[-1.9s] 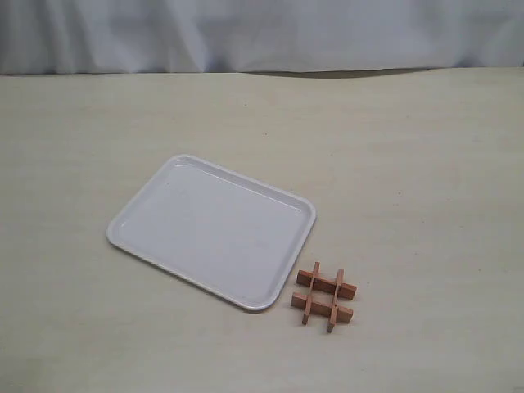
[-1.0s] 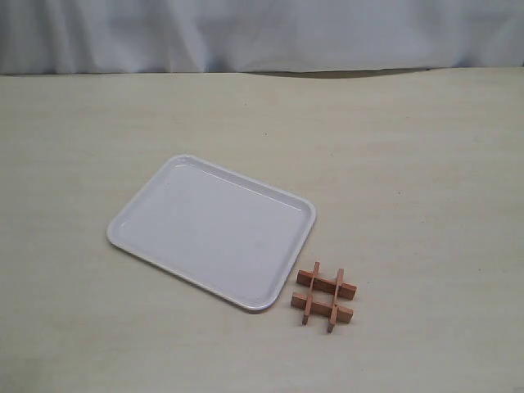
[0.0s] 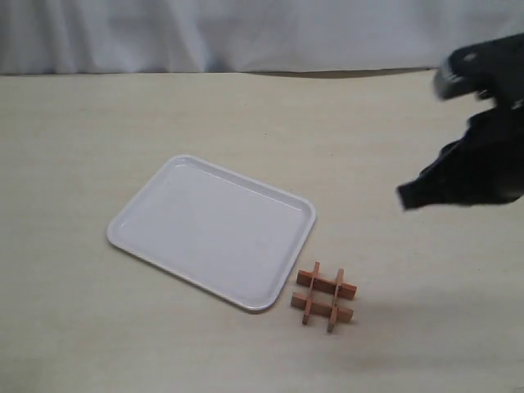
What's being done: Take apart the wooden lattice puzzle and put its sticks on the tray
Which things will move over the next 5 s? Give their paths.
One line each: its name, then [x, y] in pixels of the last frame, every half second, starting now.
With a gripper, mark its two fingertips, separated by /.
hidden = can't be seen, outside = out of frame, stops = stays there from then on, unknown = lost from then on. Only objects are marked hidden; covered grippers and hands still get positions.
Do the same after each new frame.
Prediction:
light notched wooden stick: [336, 300] hidden hidden hidden hidden hidden hidden [199, 223] [195, 226] [188, 231] [182, 236]
reddish notched wooden stick: [311, 293] [311, 293] [311, 293] [311, 293] [311, 293] [307, 285] [315, 282] stops
light notched wooden stick: [322, 308] [322, 308] [322, 308] [322, 308] [323, 307] hidden hidden [333, 288] stops
reddish notched wooden stick: [326, 284] [326, 284] [326, 284] [326, 284] [324, 282] [315, 273] [321, 268] stops
robot's right gripper: [429, 179]/[433, 177] [324, 330]/[343, 310] [324, 350]/[359, 328] [317, 351]/[352, 333] [317, 331]/[349, 317] [335, 305]/[340, 303] [351, 289]/[357, 287] [275, 249]/[280, 246] [173, 256]/[177, 254] [171, 249]/[198, 237] [236, 225]/[266, 205]

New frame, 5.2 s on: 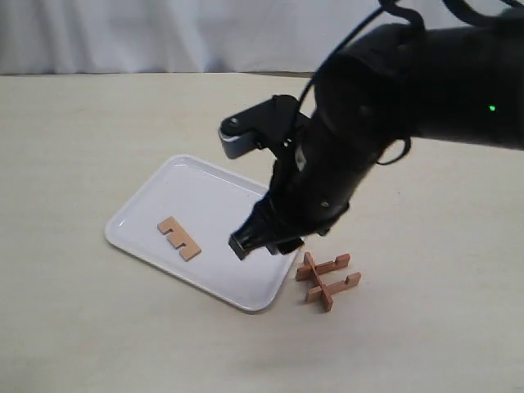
reddish notched wooden stick: [318, 282] [318, 282] [318, 282] [318, 282] [318, 282] [318, 282] [317, 280] [283, 247] [248, 214] [218, 191] [203, 210]
light notched wooden stick: [333, 288] hidden hidden hidden hidden hidden hidden hidden hidden [323, 287] [323, 287]
reddish notched wooden stick: [323, 268] [323, 268] [323, 268] [323, 268] [323, 268] [323, 268] [322, 266] [319, 270] [317, 275] stops
robot's right gripper: [269, 249]/[301, 228] [326, 331]/[355, 311] [330, 318]/[357, 299] [315, 308]/[340, 293] [318, 300]/[327, 295] [311, 308]/[338, 295] [311, 308]/[329, 299] [317, 300]/[321, 297] [298, 210]/[303, 208] [207, 215]/[211, 213] [184, 208]/[212, 194]

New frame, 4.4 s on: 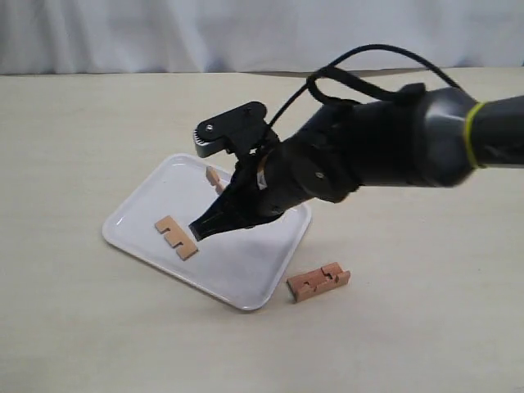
reddish notched wooden stick: [221, 188] [206, 206] [192, 224] stops
light notched wooden stick: [323, 287] [323, 287] [323, 287] [323, 287] [323, 287] [322, 286] [322, 286] [293, 231] [257, 187] [206, 163] [211, 208]
reddish notched wooden stick: [315, 278] [315, 278] [315, 278] [315, 278] [315, 278] [316, 269] [317, 256] stops
robot's right gripper: [232, 213]/[236, 210] [188, 210]/[205, 201] [230, 188]/[262, 165] [342, 201]/[366, 167] [362, 293]/[360, 249] [347, 298]/[340, 256] [342, 286]/[341, 281] [316, 233]/[316, 227] [282, 200]/[285, 195] [216, 189]/[220, 187] [196, 190]/[232, 167]

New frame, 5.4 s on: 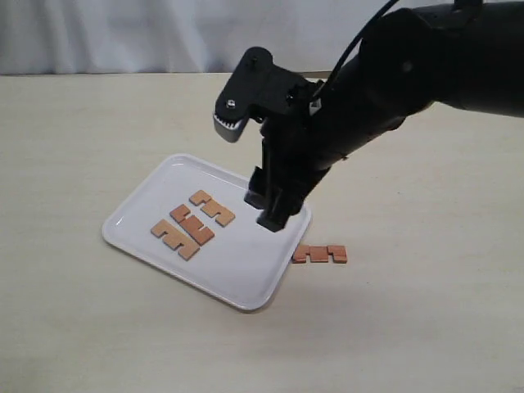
reddish notched wooden stick: [319, 255] [319, 255] [319, 255] [319, 255] [319, 255] [325, 254] [314, 231] [264, 164] [264, 180] [266, 204] [267, 210]
robot's right gripper: [255, 206]/[275, 161] [320, 235]/[330, 187] [340, 270]/[352, 234] [332, 269]/[343, 234] [331, 269]/[342, 234] [334, 266]/[340, 247] [355, 249]/[360, 228] [269, 191]/[285, 175] [242, 211]/[259, 198] [261, 229]/[294, 207] [289, 235]/[291, 232]

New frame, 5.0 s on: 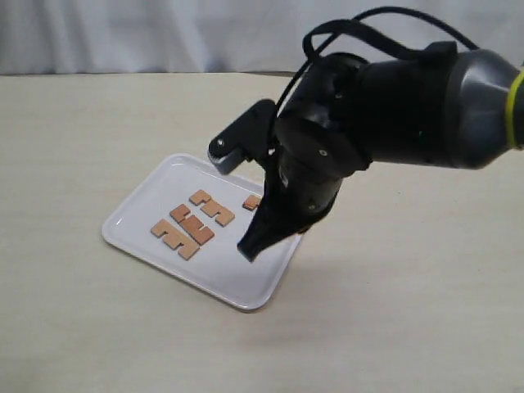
robot's right gripper: [289, 219]/[291, 216] [404, 162]/[407, 162] [492, 128]/[496, 128] outside outside outside outside outside outside outside outside

